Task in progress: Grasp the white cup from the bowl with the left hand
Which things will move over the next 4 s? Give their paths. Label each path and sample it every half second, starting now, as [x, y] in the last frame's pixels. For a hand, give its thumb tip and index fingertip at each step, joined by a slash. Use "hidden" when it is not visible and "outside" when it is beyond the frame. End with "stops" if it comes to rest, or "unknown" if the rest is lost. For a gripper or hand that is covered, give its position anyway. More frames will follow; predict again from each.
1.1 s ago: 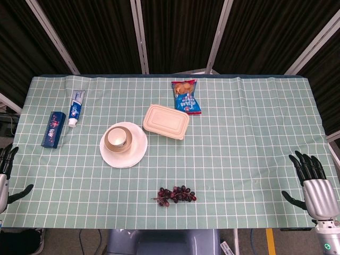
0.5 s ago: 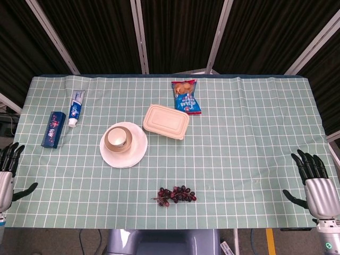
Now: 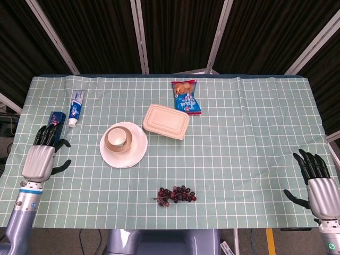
white cup: [117, 138] [117, 138] [117, 138] [119, 136] [113, 143] [99, 171] [105, 182] [107, 181] [107, 181]
left robot hand: [70, 161]/[70, 146] [93, 149]/[94, 139] [108, 145]/[109, 138] [113, 145]/[115, 141] [107, 152]/[109, 149] [92, 180]/[94, 177] [98, 191]/[101, 186] [96, 188]/[102, 171] [79, 182]/[81, 151]

